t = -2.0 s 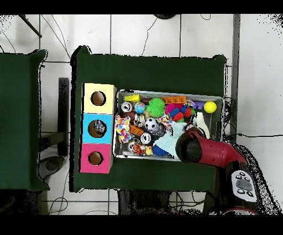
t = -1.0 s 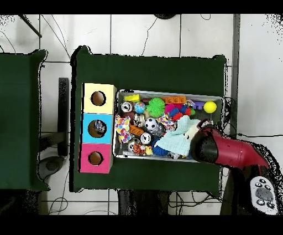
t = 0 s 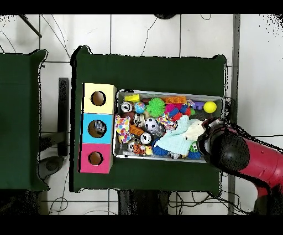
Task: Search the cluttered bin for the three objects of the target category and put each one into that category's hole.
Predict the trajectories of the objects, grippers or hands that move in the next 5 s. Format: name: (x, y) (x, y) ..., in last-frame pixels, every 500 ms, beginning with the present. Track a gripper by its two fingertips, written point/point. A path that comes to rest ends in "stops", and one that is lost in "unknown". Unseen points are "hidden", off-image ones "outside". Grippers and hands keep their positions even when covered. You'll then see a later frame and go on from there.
light blue cloth: (176, 137) (176, 137) (176, 137) (176, 137) (176, 137) (177, 137) (178, 136) (179, 136) (185, 132) (190, 129) (193, 127)
cream cloth: (199, 130) (199, 130) (199, 130) (199, 130) (199, 130) (199, 130) (199, 130) (199, 130) (203, 130) (208, 127) (211, 126)
small soccer ball: (151, 124) (151, 124) (151, 124) (151, 124) (151, 124) (151, 124) (151, 123) (149, 119) (151, 131) (149, 136) (149, 137)
crushed soda can: (146, 138) (146, 138) (146, 138) (146, 138) (146, 138) (146, 138) (147, 136) (151, 135) (165, 133) (173, 132) (176, 130)
gripper: (212, 121)/(218, 129) (187, 122)/(193, 130) (168, 126)/(175, 133) (156, 127)/(162, 133) (151, 132)/(158, 138) (150, 140)/(156, 146) (151, 140)/(157, 146) (157, 138)/(163, 144) (172, 134)/(178, 140) (184, 131)/(190, 137) (189, 127)/(194, 133)

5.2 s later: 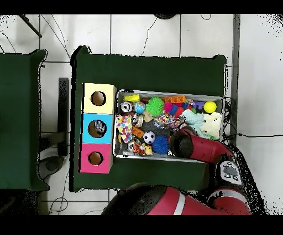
crumpled clear plastic: (157, 123) (156, 124) (156, 126) (153, 127) (149, 125) (145, 121) (142, 120) stops
light blue cloth: (194, 126) (194, 125) (191, 126) (188, 127) (187, 128) stops
cream cloth: (211, 125) (211, 125) (207, 124) (206, 124) stops
small soccer ball: (149, 137) (149, 137) (149, 137) (147, 139) (144, 139) (140, 140) (137, 141) (136, 141) hidden hidden hidden
crushed soda can: (176, 130) (174, 129) (171, 129) (166, 131) (159, 131) (152, 130) (149, 128) stops
gripper: (189, 125)/(194, 131) (187, 122)/(192, 127) (181, 124)/(186, 130) (172, 127)/(176, 134) (160, 128)/(165, 134) (152, 126)/(157, 132) (148, 122)/(152, 129) (146, 122)/(150, 129) (142, 126)/(148, 133) (145, 128)/(151, 135) (156, 121)/(162, 128)

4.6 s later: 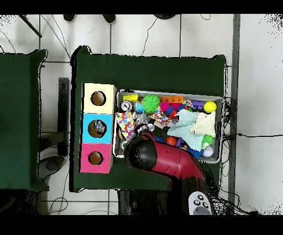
gripper: (147, 127)/(153, 134) (158, 120)/(164, 127) (168, 111)/(174, 118) (168, 112)/(175, 117) (160, 108)/(169, 112) (147, 101)/(156, 104) (144, 103)/(154, 105) (144, 109)/(153, 110) (142, 112)/(151, 111) (139, 112)/(147, 111) (138, 114)/(147, 112)

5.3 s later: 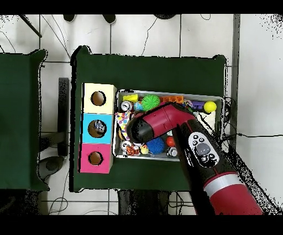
gripper: (139, 113)/(148, 112) (140, 113)/(149, 111) (145, 114)/(153, 113) (149, 114)/(158, 113) (149, 117)/(157, 116) (141, 118)/(149, 117) (139, 120)/(147, 119) (139, 121)/(147, 120) (143, 119)/(145, 119) (146, 119)/(147, 118) (148, 118)/(149, 118)

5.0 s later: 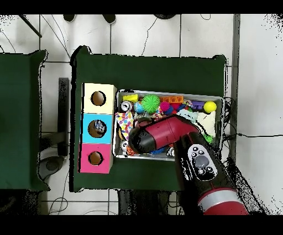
crumpled clear plastic: (143, 121) (145, 123) (143, 125) (139, 125) (132, 126) (111, 131) (104, 130) (109, 134) (113, 135) stops
gripper: (148, 118)/(149, 118) (153, 118)/(154, 118) (153, 121)/(153, 121) (144, 119)/(145, 119) (138, 119)/(138, 120) (115, 126)/(116, 126) (107, 132)/(108, 132) (115, 137)/(115, 137) (118, 138)/(119, 138) (120, 137)/(121, 137) (118, 135)/(118, 135)

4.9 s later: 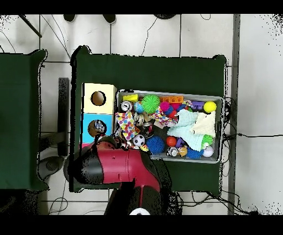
crumpled clear plastic: (114, 134) (109, 132) (103, 128) (101, 127) (99, 127) (98, 128) (99, 127) hidden hidden hidden (99, 127)
gripper: (119, 135)/(120, 136) (113, 134)/(114, 134) (107, 129)/(108, 129) (104, 127)/(105, 127) (101, 126)/(101, 126) (97, 125)/(107, 127) (101, 124)/(110, 127) (106, 121)/(115, 124) (124, 117)/(133, 121) (135, 114)/(143, 118) (142, 108)/(150, 113)

